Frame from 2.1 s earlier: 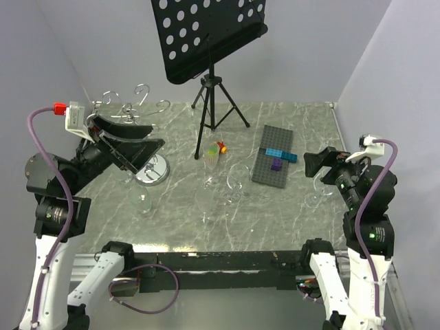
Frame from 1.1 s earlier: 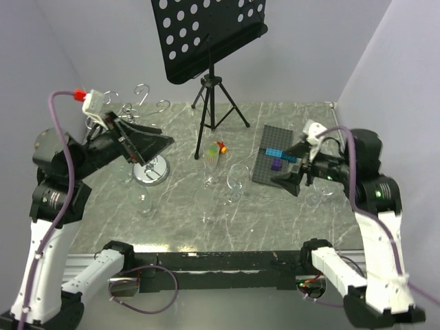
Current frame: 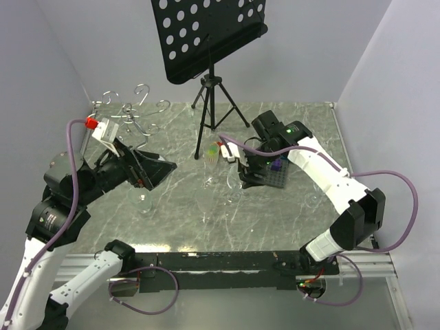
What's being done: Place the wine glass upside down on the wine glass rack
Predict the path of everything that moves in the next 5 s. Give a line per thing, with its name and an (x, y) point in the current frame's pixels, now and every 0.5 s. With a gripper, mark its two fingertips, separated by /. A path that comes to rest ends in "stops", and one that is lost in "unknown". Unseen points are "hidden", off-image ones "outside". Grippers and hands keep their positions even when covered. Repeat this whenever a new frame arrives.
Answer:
round clear wine glass: (236, 183) (238, 184) (238, 184) (238, 184) (241, 178) (261, 171) (266, 165) (265, 158) stops
robot's left gripper: (159, 154)/(176, 161) (158, 156)/(174, 163) (159, 156)/(175, 164) (161, 156)/(175, 164) (176, 156)/(184, 164) (204, 156)/(212, 158) (214, 160)/(226, 161) (223, 165)/(234, 164) (229, 166)/(236, 165) (235, 165)/(235, 165) (230, 163)/(230, 163)
robot's right gripper: (243, 188)/(238, 172) (242, 190)/(239, 183) (241, 188)/(240, 185) (241, 188)/(241, 188) (246, 185)/(246, 185) (276, 180)/(276, 180) (275, 171)/(275, 171) (275, 165)/(275, 165) (275, 168)/(275, 168) (275, 169)/(275, 169) (275, 179)/(277, 164)

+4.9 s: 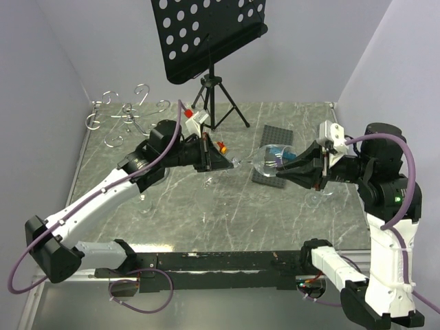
round clear wine glass: (265, 160) (254, 158) (218, 141) (168, 143) (145, 141) (151, 135) (167, 128) (174, 126) (174, 127) (173, 132) (170, 136)
robot's left gripper: (232, 164)/(232, 164) (217, 164)/(217, 164) (176, 146)/(176, 146) (123, 147)/(123, 147) (103, 146)/(103, 146) (121, 130)/(121, 130) (130, 117)/(130, 117) (134, 114)/(134, 114) (140, 116)/(140, 116) (136, 124)/(137, 124) (136, 129)/(136, 130)
robot's right gripper: (276, 174)/(276, 167) (279, 195)/(283, 164) (279, 200)/(287, 170) (275, 188)/(281, 166) (272, 191)/(276, 170) (271, 191)/(276, 171) (271, 192)/(276, 171) (271, 193)/(275, 173) stops

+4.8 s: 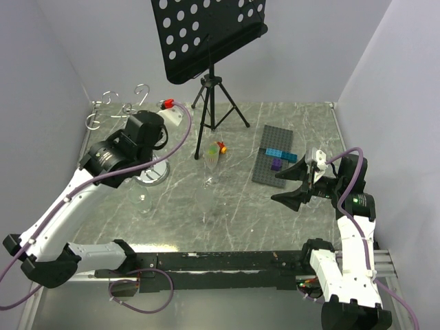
round clear wine glass: (170, 135) (171, 137) (173, 138) (173, 138) (169, 138) (162, 139) (157, 139) stops
robot's left gripper: (134, 128)/(134, 128) (141, 131)/(141, 131) (149, 125)/(149, 125) (146, 122)/(147, 123) (143, 119)/(148, 125) (141, 115)/(157, 129) (124, 110)/(157, 126) (119, 123)/(151, 128) (108, 112)/(139, 111) (110, 106)/(135, 106) (119, 106)/(135, 107)

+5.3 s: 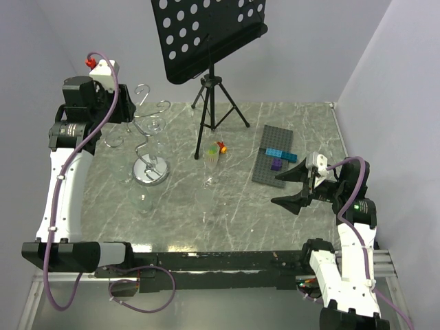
ribbed clear champagne flute: (210, 165) (210, 165) (210, 165) (210, 165) (210, 165) (210, 165) (210, 165) (210, 165) (210, 165) (211, 165) (220, 155)
robot's left gripper: (121, 105)/(135, 106) (123, 106)/(134, 107) (124, 107)/(136, 108) (112, 103)/(139, 103) (118, 111)/(142, 111) (131, 118)/(152, 123) (135, 128)/(155, 136) (132, 133)/(151, 141) (130, 135)/(149, 142) stops
robot's right gripper: (271, 198)/(275, 176) (271, 198)/(275, 176) (271, 198)/(275, 176) (271, 196)/(276, 175) (282, 169)/(293, 150) (283, 171)/(295, 153) (251, 175)/(256, 154) (231, 152)/(242, 136) (210, 141)/(223, 132) (214, 146)/(221, 141) (219, 145)/(219, 145)

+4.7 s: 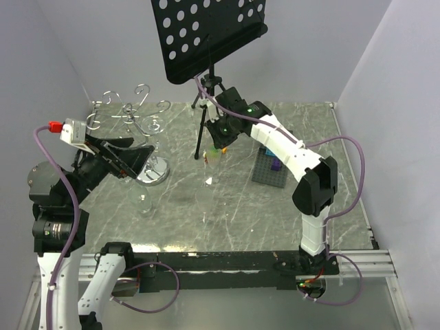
ribbed clear champagne flute: (211, 164) (224, 151) (247, 139) (247, 132) (248, 131) (247, 134) (233, 137) (198, 127) (187, 118) (185, 109) (184, 104)
robot's left gripper: (132, 137)/(151, 143) (135, 135)/(153, 141) (164, 127)/(175, 130) (193, 130)/(208, 130) (200, 137)/(209, 136) (210, 138)/(210, 138) (188, 127)/(188, 127) (151, 121)/(151, 121) (135, 98)/(135, 98) (143, 86)/(143, 86) (145, 83)/(145, 83)
robot's right gripper: (215, 147)/(219, 145) (226, 142)/(226, 142) (261, 125)/(261, 125) (268, 118)/(268, 118) (271, 116)/(271, 116) (270, 117)/(270, 117) (270, 142)/(279, 115) (279, 161)/(288, 131) (273, 169)/(278, 149) (273, 173)/(278, 155) (274, 173)/(278, 155)

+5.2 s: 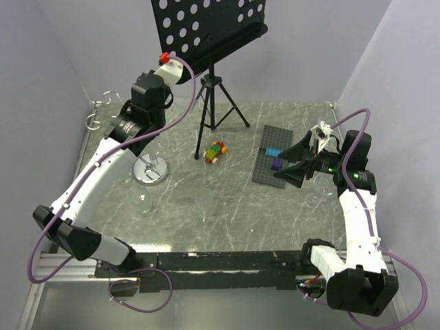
ribbed clear champagne flute: (184, 105) (179, 114) (179, 118) (183, 121) (188, 117) (186, 115) (182, 116) (180, 120) (174, 124) (169, 127) (165, 130)
robot's left gripper: (146, 87)/(146, 87) (142, 92)/(142, 92) (141, 96)/(141, 96) (152, 96)/(152, 96) (159, 95)/(159, 95) (154, 95)/(154, 95) (149, 95)/(149, 95) (150, 95)/(150, 95) (146, 93)/(154, 97) (141, 91)/(153, 97) (132, 85)/(157, 94)

